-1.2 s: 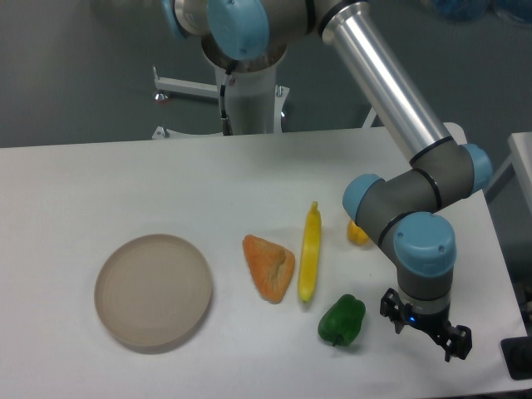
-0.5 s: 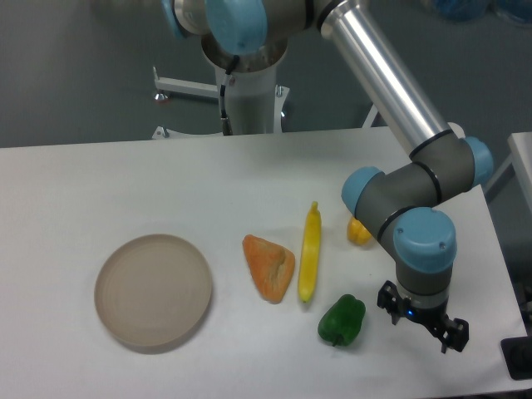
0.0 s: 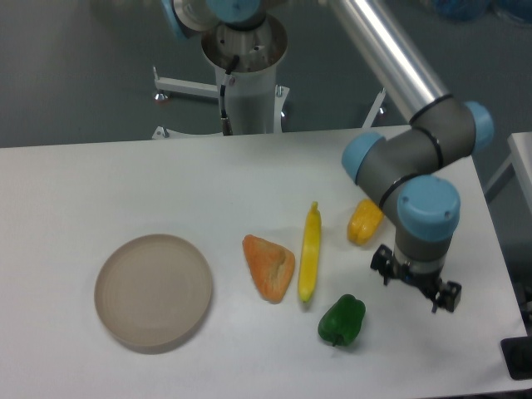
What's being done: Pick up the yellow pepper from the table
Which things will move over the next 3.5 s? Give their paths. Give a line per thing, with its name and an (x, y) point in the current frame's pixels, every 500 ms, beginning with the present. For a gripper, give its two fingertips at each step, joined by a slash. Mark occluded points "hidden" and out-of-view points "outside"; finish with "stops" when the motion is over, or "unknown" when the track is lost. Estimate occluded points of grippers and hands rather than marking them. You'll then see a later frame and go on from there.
yellow pepper: (365, 222) (365, 222) (365, 222) (365, 222) (366, 223) (370, 226) (382, 238) (390, 254)
gripper: (434, 308)/(389, 283) (420, 257)/(380, 233) (403, 231)/(366, 206) (391, 223)/(357, 198) (387, 225)/(354, 203) (383, 220)/(365, 208) (397, 234)/(378, 222) (409, 259)/(388, 247)

